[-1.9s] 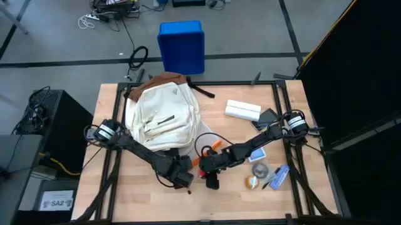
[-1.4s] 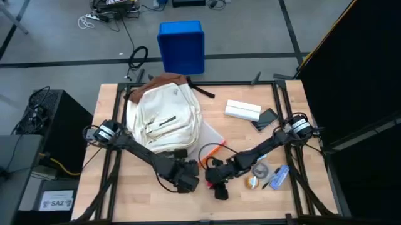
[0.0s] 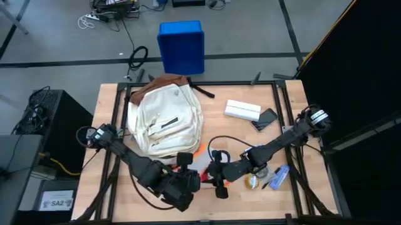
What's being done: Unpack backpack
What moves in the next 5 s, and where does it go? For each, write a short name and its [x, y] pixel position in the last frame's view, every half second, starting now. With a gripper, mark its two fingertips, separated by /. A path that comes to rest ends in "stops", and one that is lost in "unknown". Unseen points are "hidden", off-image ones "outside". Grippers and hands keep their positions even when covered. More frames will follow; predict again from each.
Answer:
mesh pouch with orange zipper: [199, 164] [196, 165] [190, 161] [184, 156] [178, 151] [177, 151] [178, 151] [179, 152] stops
small red object: [205, 178] [202, 175] [202, 168] [202, 161] [202, 153] [202, 154] [202, 156] [203, 158] [203, 159] stops
left gripper: [191, 169]/[192, 166] [186, 167]/[186, 164] [178, 157]/[178, 155] [170, 146]/[170, 143] [162, 134]/[161, 132] [161, 133]/[161, 130] [162, 134]/[161, 132] [162, 135]/[162, 133] [163, 136]/[163, 134] [163, 138]/[163, 136] [164, 139]/[164, 137]
right gripper: [201, 182]/[201, 174] [202, 179]/[202, 163] [203, 175]/[204, 158] [205, 169]/[206, 154] [207, 164]/[208, 150] [221, 169]/[219, 154] [237, 177]/[233, 160] [246, 182]/[239, 166] [253, 187]/[243, 173] [255, 188]/[246, 176] [245, 180]/[238, 169]

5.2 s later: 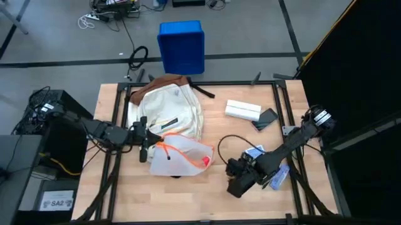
small red object: [206, 161] [207, 162] hidden hidden [211, 152] [209, 154] [208, 155] stops
orange tape roll: hidden [198, 147] [197, 147] [194, 148] [198, 156] [199, 158] stops
blue and white card box: [256, 153] [256, 153] [256, 153] [256, 153] [256, 153] [256, 153] [256, 153] [256, 153] [252, 152] [241, 148] [241, 148]
right gripper: [239, 175]/[232, 164] [205, 161]/[203, 146] [191, 155]/[191, 139] [190, 154]/[190, 140] [190, 154]/[192, 138] [221, 159]/[220, 141] [248, 163]/[245, 144] [255, 162]/[252, 144] [252, 160]/[251, 143] [240, 156]/[243, 139] [239, 154]/[244, 139]

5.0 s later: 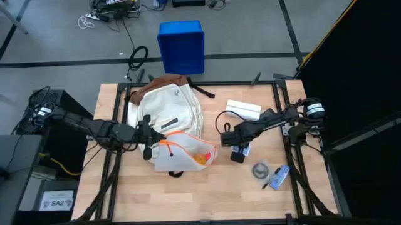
blue and white card box: [241, 148] [241, 146] [219, 132] [198, 138] [200, 147] [202, 154] [203, 157] stops
bagged coiled gray cable: [261, 171] [261, 171] [261, 171] [261, 171] [261, 171] [261, 171] [261, 171] [261, 171] [261, 171] hidden [225, 163]
right gripper: [239, 154]/[244, 139] [239, 153]/[243, 139] [216, 140]/[221, 125] [192, 144]/[197, 127] [191, 147]/[195, 129] [197, 152]/[199, 133] [233, 167]/[226, 143] [256, 177]/[243, 158] [263, 175]/[254, 166] [253, 170]/[249, 166] [227, 167]/[226, 162]

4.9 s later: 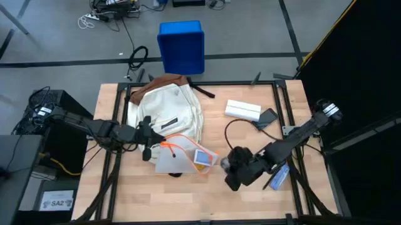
bagged coiled gray cable: [228, 164] [211, 161] [195, 158] [192, 159] [203, 161] stops
blue rectangular package: [279, 178] [279, 178] [279, 178] [279, 178] [279, 178] [279, 178] hidden hidden [273, 170] hidden hidden
black pen: [271, 178] [271, 178] [271, 178] [271, 178] [271, 178] [271, 178] hidden hidden hidden hidden [251, 149]
right gripper: [230, 167]/[229, 163] [216, 163]/[215, 157] [202, 159]/[202, 151] [195, 156]/[196, 146] [220, 153]/[218, 140] [256, 156]/[249, 139] [267, 168]/[257, 155] [278, 180]/[266, 170] [275, 176]/[265, 164] [256, 168]/[240, 155] [252, 167]/[234, 152]

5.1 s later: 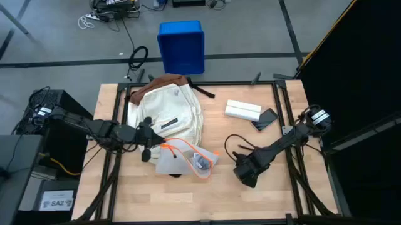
blue rectangular package: hidden [257, 165] [252, 162] [222, 154] [193, 158] [190, 156] [193, 159] stops
black pen: [251, 149] [252, 145] [253, 144] [253, 144] [253, 144] [253, 144] [253, 144] [253, 144] [253, 144] [244, 140] [233, 135]
right gripper: [252, 167]/[234, 152] [251, 167]/[250, 156] [246, 164]/[245, 154] [218, 157]/[219, 147] [188, 159]/[190, 152] [190, 154]/[193, 146] [217, 139]/[219, 129] [234, 140]/[236, 130] [248, 146]/[251, 136] [245, 145]/[248, 138] [238, 142]/[240, 139]

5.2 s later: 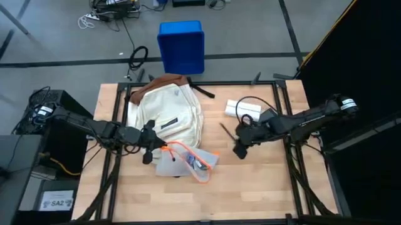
black pen: [229, 133] [204, 140] [190, 149] [193, 153] [195, 157] stops
white rectangular box: [243, 110] [243, 110] [243, 110] [243, 110] [243, 110] [243, 110] [243, 110] [243, 110] [242, 109] [241, 109] [217, 103]
right gripper: [235, 141]/[236, 139] [209, 149]/[210, 146] [197, 156]/[199, 153] [212, 147]/[215, 139] [227, 137]/[230, 125] [237, 129]/[242, 114] [240, 124]/[245, 108] [241, 119]/[246, 105] [240, 118]/[246, 104] [240, 116]/[246, 104] [225, 115]/[231, 105]

